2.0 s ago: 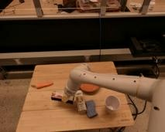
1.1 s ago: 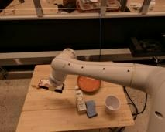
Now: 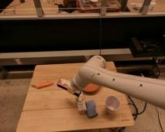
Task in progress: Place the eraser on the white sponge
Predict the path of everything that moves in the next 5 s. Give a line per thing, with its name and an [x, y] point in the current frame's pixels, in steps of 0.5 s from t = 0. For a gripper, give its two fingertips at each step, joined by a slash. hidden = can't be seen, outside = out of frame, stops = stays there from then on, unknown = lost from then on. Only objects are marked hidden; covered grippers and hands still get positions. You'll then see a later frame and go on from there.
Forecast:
black and white eraser: [69, 88] [75, 91] [80, 93] [82, 95] [84, 96] [85, 97] [86, 98] [87, 98] [88, 99] [88, 99] [89, 99]
robot's right gripper: [72, 89]/[71, 90] [79, 93]/[78, 94] [82, 95]/[82, 96] [84, 97]/[84, 98] [86, 98]/[85, 99] [87, 99]/[87, 100] [88, 99]/[87, 100] [89, 100]/[88, 101] [89, 100]/[89, 101] [90, 101]/[89, 102] [91, 101]/[90, 102]

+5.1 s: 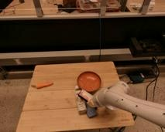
black and white eraser: [89, 99] [90, 100] [90, 100] [91, 100] [91, 100] [92, 100] [92, 100] stops
robot's right gripper: [91, 101]/[90, 102] [92, 101]/[91, 102] [92, 101]/[91, 102] [94, 99]/[90, 104] [94, 99]/[91, 104] [94, 99]/[91, 104] stops

